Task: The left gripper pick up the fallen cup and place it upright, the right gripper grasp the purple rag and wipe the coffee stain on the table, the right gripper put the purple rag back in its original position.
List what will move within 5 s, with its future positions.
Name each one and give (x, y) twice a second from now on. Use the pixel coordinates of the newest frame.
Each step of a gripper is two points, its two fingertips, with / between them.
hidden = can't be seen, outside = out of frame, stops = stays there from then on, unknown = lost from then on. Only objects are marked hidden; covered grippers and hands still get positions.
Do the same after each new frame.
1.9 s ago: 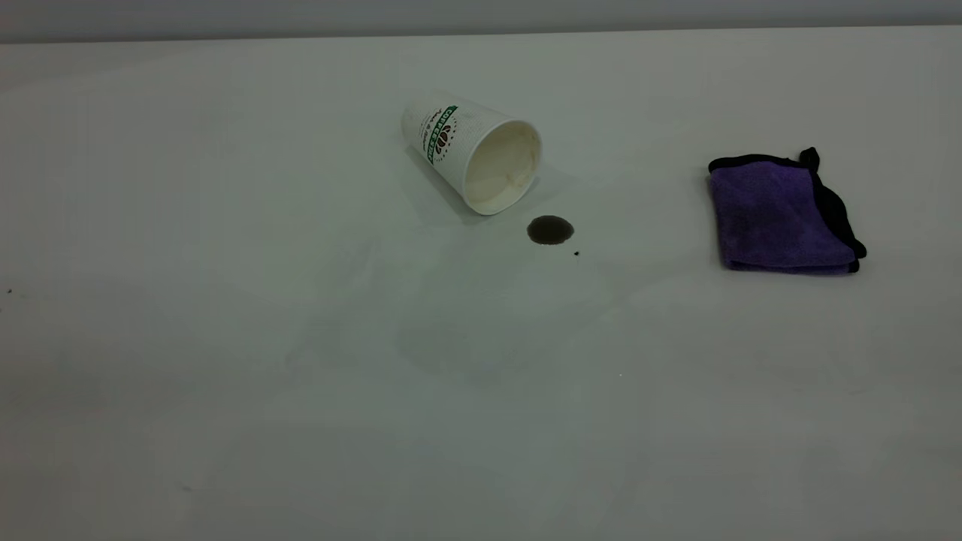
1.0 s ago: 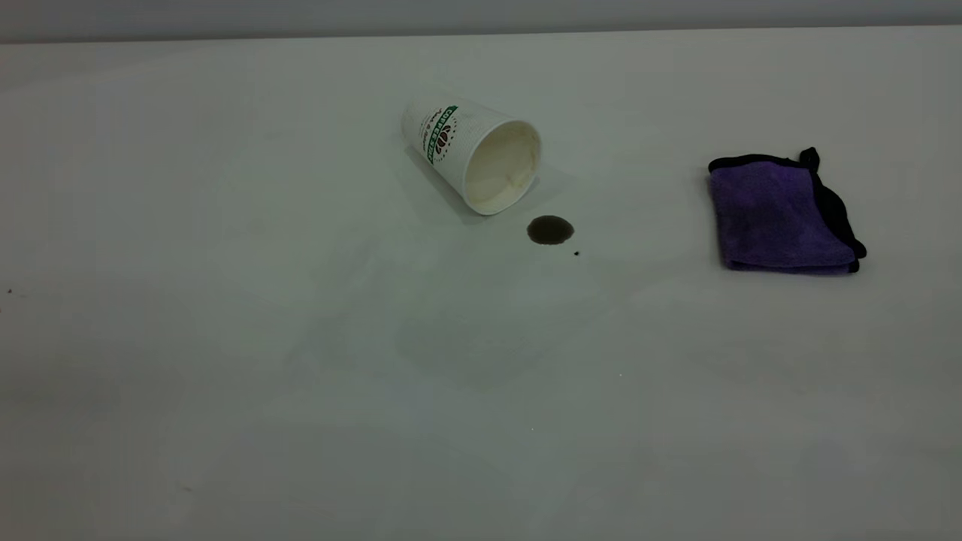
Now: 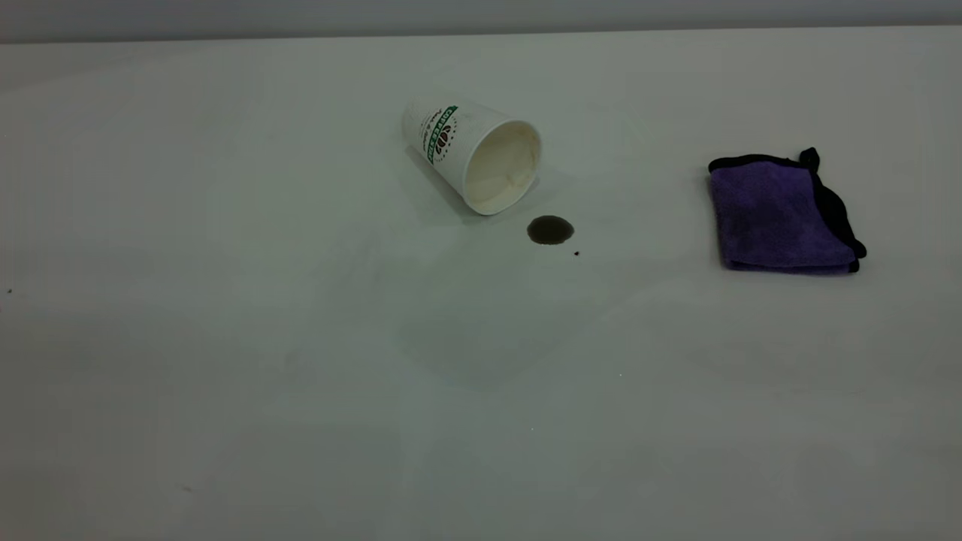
white paper cup: (472, 155) (472, 155) (472, 155) (472, 155) (472, 155) (471, 155) (471, 155) (468, 141) (419, 119) (373, 113) (369, 142)
robot's left gripper: outside outside (180, 44)/(244, 65) (456, 102)/(508, 124) (449, 55)/(501, 94) (456, 101)/(503, 141) (463, 94)/(506, 138) (442, 108)/(471, 143) (419, 88)/(419, 88) (344, 96)/(345, 96) (341, 133)/(341, 133)

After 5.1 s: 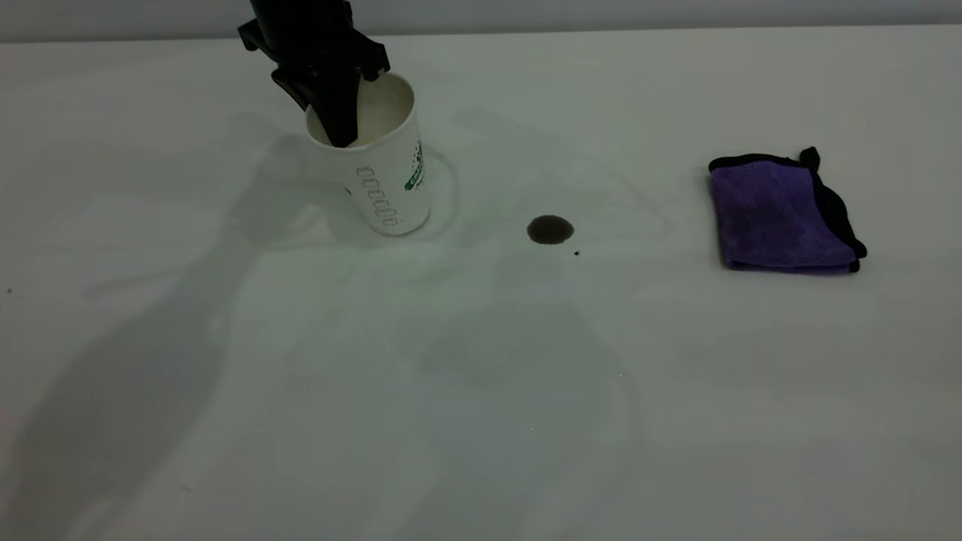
robot's left gripper: (342, 137)/(342, 137) (341, 140)/(344, 141) (333, 125)/(360, 133) outside outside outside outside outside outside outside outside

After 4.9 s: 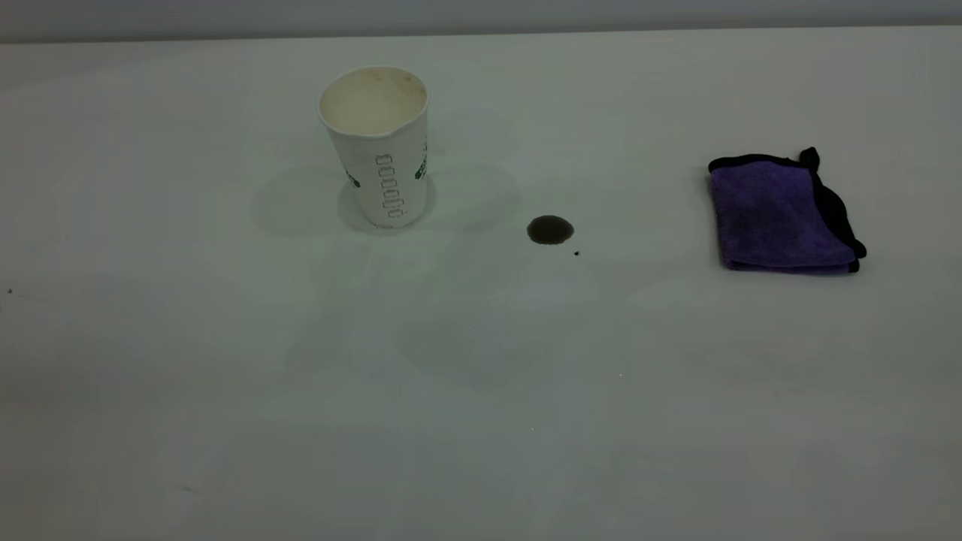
purple rag with black trim: (783, 213) (783, 213) (783, 213) (783, 213) (783, 213) (783, 213) (718, 209) (633, 203) (537, 231) (491, 315) (638, 238)
robot's right gripper: outside outside outside (819, 189)/(889, 173) (755, 201)/(810, 183) (750, 218)/(801, 198) (755, 214)/(762, 211) (621, 202)/(626, 199) (528, 232)/(533, 229) (478, 314)/(483, 310) (630, 237)/(636, 234)

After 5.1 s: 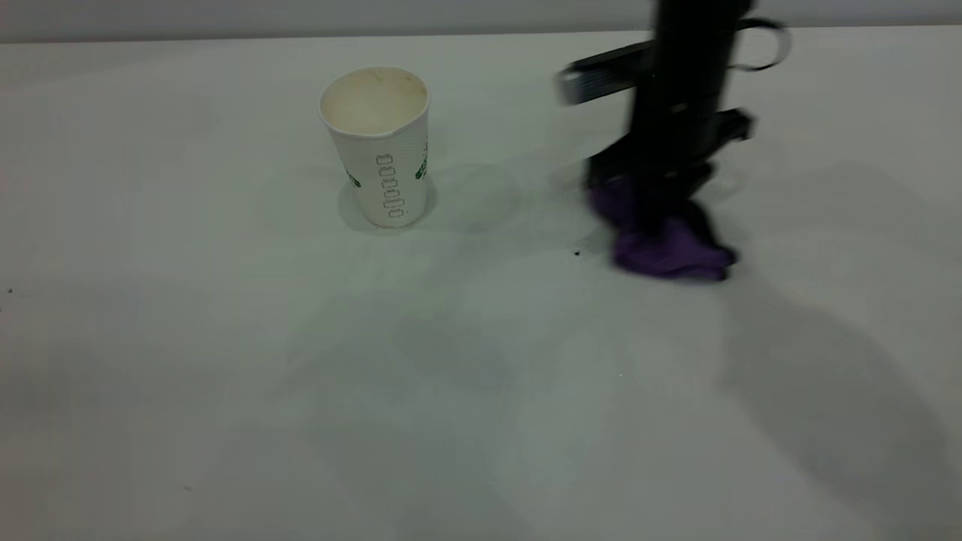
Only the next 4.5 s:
purple rag with black trim: (661, 225) (782, 205) (804, 201) stops
robot's right gripper: (662, 224)/(669, 222) (803, 199)/(811, 199) (767, 190)/(804, 187) outside outside outside outside outside outside outside

